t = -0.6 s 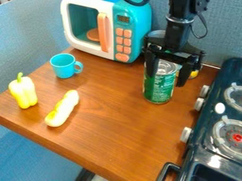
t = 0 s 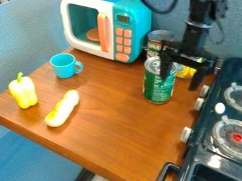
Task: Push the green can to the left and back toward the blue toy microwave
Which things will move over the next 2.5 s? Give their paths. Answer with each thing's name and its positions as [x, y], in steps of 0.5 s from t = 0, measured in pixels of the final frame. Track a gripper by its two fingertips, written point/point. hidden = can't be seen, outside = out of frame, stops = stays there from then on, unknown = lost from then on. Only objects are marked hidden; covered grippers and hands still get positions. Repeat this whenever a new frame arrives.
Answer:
green can: [160, 80] [160, 80] [156, 79] [143, 74] [128, 67] [126, 64]
black robot gripper: [163, 79]/[192, 90] [176, 77]/[204, 88] [175, 81]/[202, 92] [157, 84]/[184, 92] [139, 75]/[164, 81] [134, 71]/[159, 76]

